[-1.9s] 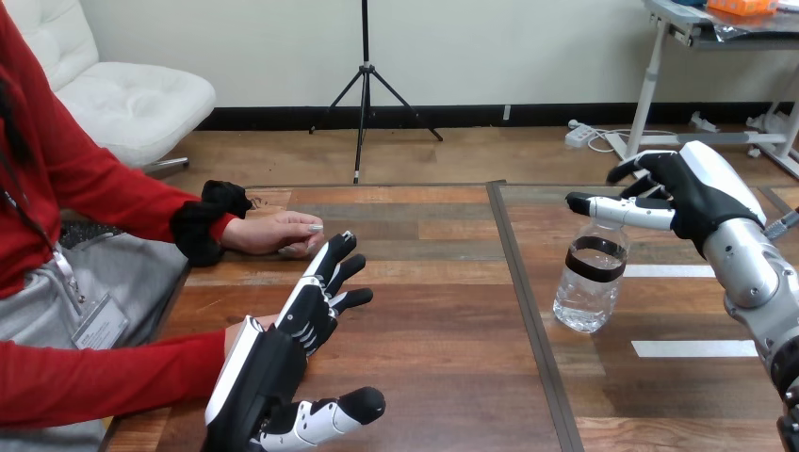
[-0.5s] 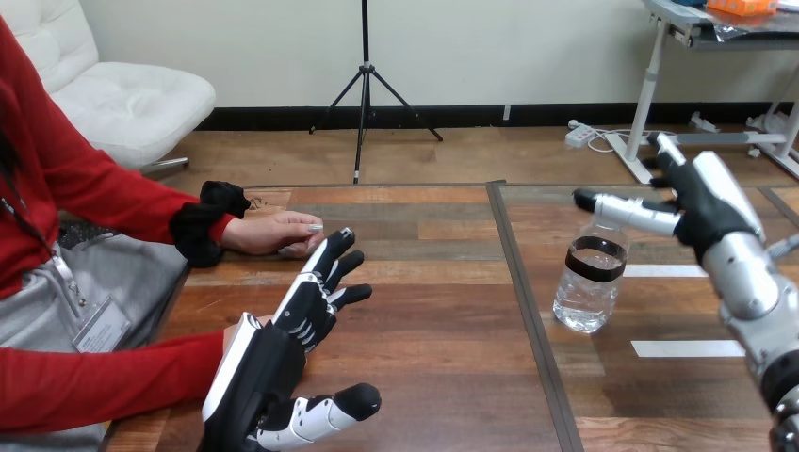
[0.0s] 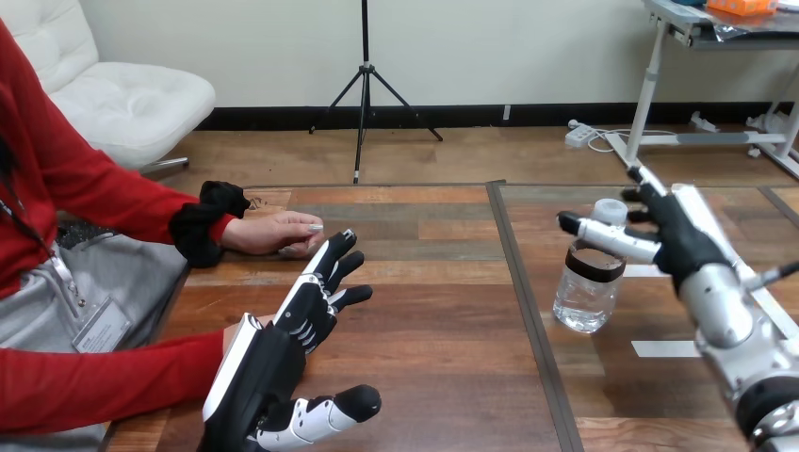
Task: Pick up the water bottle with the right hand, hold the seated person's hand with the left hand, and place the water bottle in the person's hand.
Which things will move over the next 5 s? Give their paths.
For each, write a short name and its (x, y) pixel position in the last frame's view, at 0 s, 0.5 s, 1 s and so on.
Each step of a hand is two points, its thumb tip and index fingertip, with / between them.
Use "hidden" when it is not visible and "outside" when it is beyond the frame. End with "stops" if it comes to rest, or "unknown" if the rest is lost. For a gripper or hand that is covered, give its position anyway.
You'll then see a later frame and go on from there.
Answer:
clear water bottle with black band: (592, 270) (592, 270) (592, 270) (579, 268) (576, 267) (575, 267) (574, 267) (571, 268) (572, 270) (577, 271) (579, 271)
left robot hand: (375, 397)/(352, 235) (368, 395)/(346, 235) (362, 393)/(342, 234) (354, 394)/(336, 235) (344, 399)/(330, 236) (332, 403)/(318, 236) (320, 405)/(306, 235) (308, 401)/(296, 228) (310, 412)/(300, 234) (305, 416)/(296, 236) (298, 413)/(292, 234)
right robot hand: (561, 220)/(630, 170) (553, 224)/(623, 182) (542, 221)/(612, 185) (526, 232)/(598, 193) (521, 237)/(597, 196) (520, 238)/(599, 199) (518, 242)/(600, 206) (513, 258)/(597, 225) (514, 261)/(598, 234) (516, 266)/(604, 241) (526, 271)/(591, 246)

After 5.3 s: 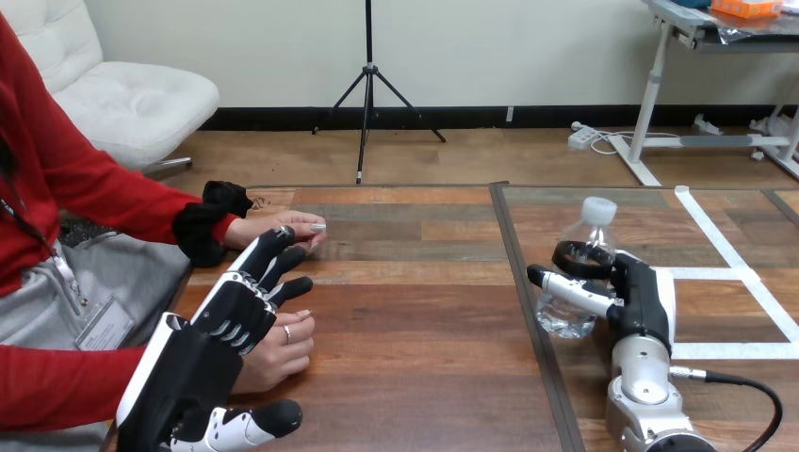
clear water bottle with black band: (579, 272) (574, 276) (570, 278) (568, 280) (567, 282) (560, 283) (550, 278) (542, 272) (536, 265) (533, 260) (526, 262)
left robot hand: (296, 413)/(290, 231) (295, 410)/(286, 231) (296, 410)/(288, 232) (297, 410)/(291, 231) (301, 410)/(296, 232) (305, 408)/(299, 234) (314, 401)/(295, 235) (322, 393)/(291, 229) (328, 386)/(287, 224) (315, 381)/(269, 221) (285, 365)/(236, 205)
right robot hand: (529, 272)/(573, 250) (524, 270)/(548, 256) (518, 269)/(543, 258) (516, 269)/(541, 259) (514, 271)/(539, 260) (507, 274)/(530, 262) (494, 276)/(518, 262) (486, 274)/(509, 259) (480, 271)/(502, 255) (476, 267)/(498, 251) (468, 272)/(491, 255)

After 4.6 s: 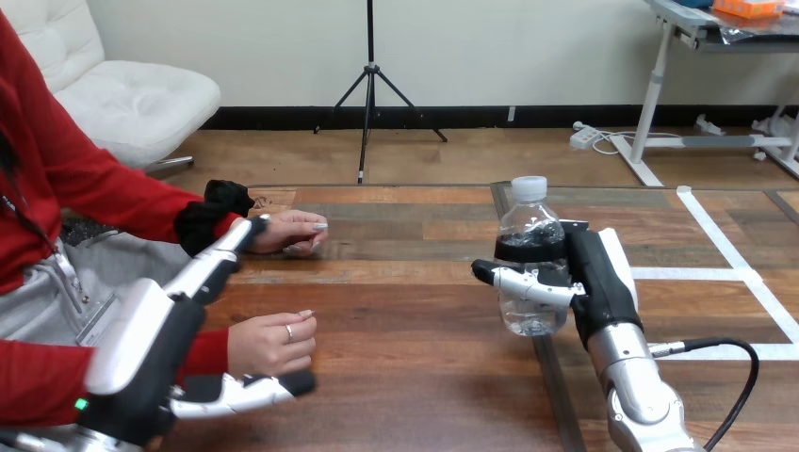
clear water bottle with black band: (532, 260) (524, 262) (522, 264) (520, 258) (520, 241) (524, 218) (533, 204) (538, 190) (543, 176) (545, 182) (544, 189)
left robot hand: (312, 380)/(265, 220) (278, 361)/(228, 201) (270, 356)/(230, 205) (264, 361)/(237, 217) (259, 361)/(244, 224) (257, 371)/(251, 234) (246, 397)/(246, 260) (240, 408)/(237, 278) (237, 401)/(236, 276) stops
right robot hand: (474, 267)/(497, 251) (467, 273)/(489, 256) (464, 276)/(487, 259) (461, 271)/(484, 253) (460, 256)/(484, 238) (461, 236)/(487, 216) (466, 222)/(493, 201) (469, 211)/(497, 189) (471, 196)/(502, 175) (472, 202)/(503, 180) (472, 209)/(502, 187)
human hand on the right: (311, 313)/(315, 323) (312, 313)/(316, 323) (313, 314)/(316, 324) (314, 315)/(317, 325) (318, 315)/(320, 325) (321, 317)/(323, 327) (325, 318)/(326, 328) (328, 320)/(330, 330) (332, 325)/(332, 335) (335, 326)/(334, 338) (340, 330)/(337, 341)

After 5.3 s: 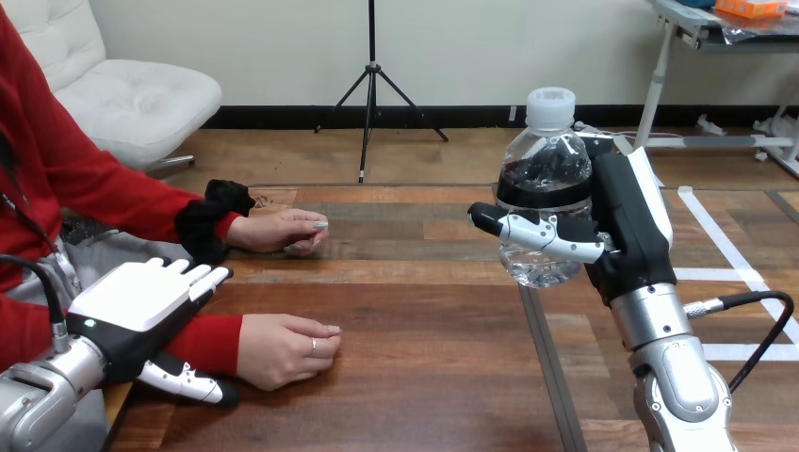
clear water bottle with black band: (544, 191) (544, 186) (544, 182) (542, 184) (537, 188) (539, 187) (535, 188) (533, 189) (521, 201) (502, 219) (488, 227)
left robot hand: (236, 396)/(230, 272) (235, 395)/(230, 285) (236, 391)/(232, 298) (230, 386)/(242, 302) (228, 388)/(253, 303) (228, 393)/(254, 305) (233, 388)/(255, 304) (237, 387)/(257, 303) (243, 385)/(260, 303) (250, 382)/(265, 303) (250, 382)/(266, 305)
right robot hand: (472, 212)/(502, 190) (471, 207)/(501, 185) (469, 205)/(499, 182) (468, 206)/(498, 184) (464, 211)/(493, 188) (465, 209)/(495, 187) (462, 213)/(492, 189) (461, 214)/(491, 191) (450, 223)/(480, 201) (433, 239)/(462, 218) (421, 247)/(448, 225)
human hand on the right: (338, 330)/(337, 341) (340, 332)/(338, 343) (345, 336)/(342, 347) (351, 340)/(347, 351) (356, 342)/(355, 355) (358, 344)/(359, 358) stops

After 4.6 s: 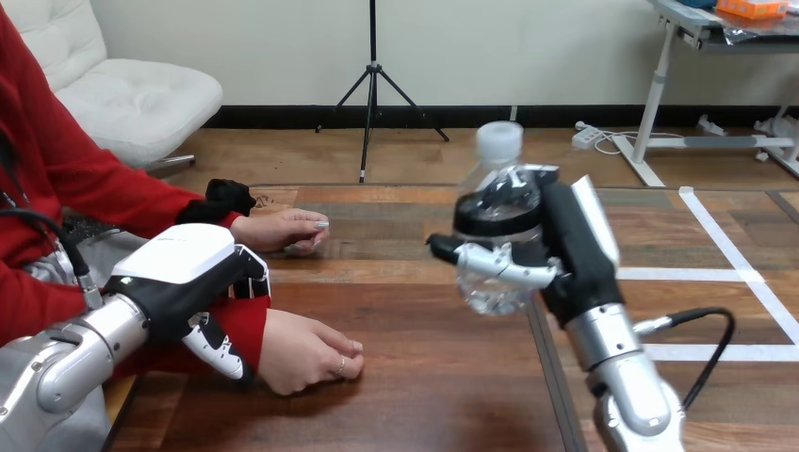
clear water bottle with black band: (498, 222) (486, 228) (477, 229) (485, 218) (503, 200) (522, 184) (527, 172) (527, 165) (521, 175) (515, 185) (509, 196)
left robot hand: (251, 381)/(266, 303) (249, 383)/(266, 305) (249, 383)/(267, 307) (241, 387)/(259, 308) (227, 394)/(245, 310) (220, 395)/(239, 309) (235, 387)/(250, 304) (246, 379)/(257, 298) (255, 374)/(262, 294) (263, 370)/(266, 290) (267, 368)/(268, 288)
right robot hand: (429, 242)/(458, 221) (419, 248)/(446, 226) (411, 249)/(438, 227) (417, 237)/(446, 215) (433, 219)/(463, 197) (448, 202)/(479, 180) (451, 191)/(483, 168) (451, 185)/(483, 162) (447, 194)/(479, 171) (443, 203)/(475, 181) (439, 213)/(469, 192)
human hand on the right: (362, 347)/(362, 361) (361, 348)/(361, 362) (362, 348)/(362, 362) (361, 348)/(361, 361) (359, 347)/(360, 360) (360, 346)/(361, 359) (361, 344)/(363, 357) (363, 341)/(365, 357) (364, 338)/(365, 355) (364, 335)/(366, 353) (366, 330)/(367, 349)

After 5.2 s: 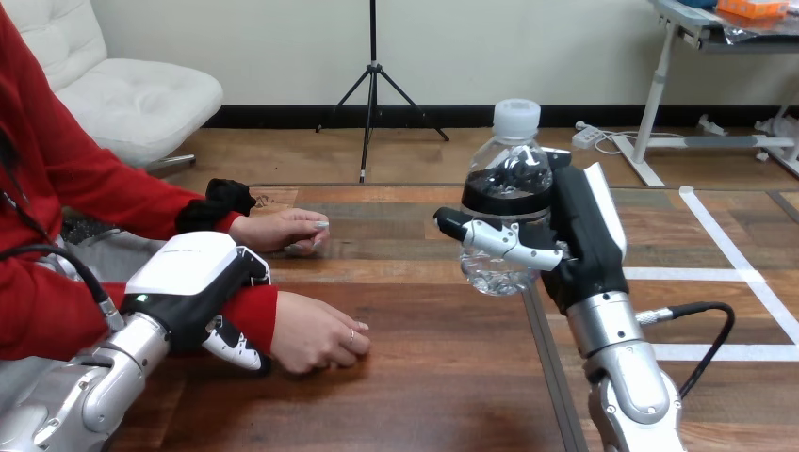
clear water bottle with black band: (507, 201) (482, 206) (454, 211) (442, 224) (439, 239) (434, 247) (426, 246) (417, 245) (409, 245) (401, 248) (393, 251)
left robot hand: (267, 368)/(267, 288) (271, 363)/(271, 285) (273, 365)/(272, 283) (277, 358)/(274, 277) (281, 351)/(278, 272) (286, 345)/(283, 266) (293, 336)/(287, 254) (299, 326)/(291, 242) (305, 319)/(295, 232) stops
right robot hand: (437, 217)/(467, 196) (415, 224)/(444, 202) (388, 228)/(417, 207) (379, 241)/(406, 221) (375, 254)/(403, 236) (372, 261)/(398, 243) (365, 262)/(391, 243) (358, 263)/(383, 243) (351, 264)/(375, 243) (344, 269)/(368, 248) (337, 273)/(360, 252)
human hand on the right: (367, 327)/(368, 347) (371, 320)/(373, 338) (373, 318)/(376, 335) (378, 308)/(387, 329) (382, 285)/(407, 333) (376, 256)/(400, 307) (374, 226)/(405, 272) (371, 195)/(410, 236) (368, 173)/(414, 208) (368, 183)/(415, 211) (367, 194)/(417, 214)

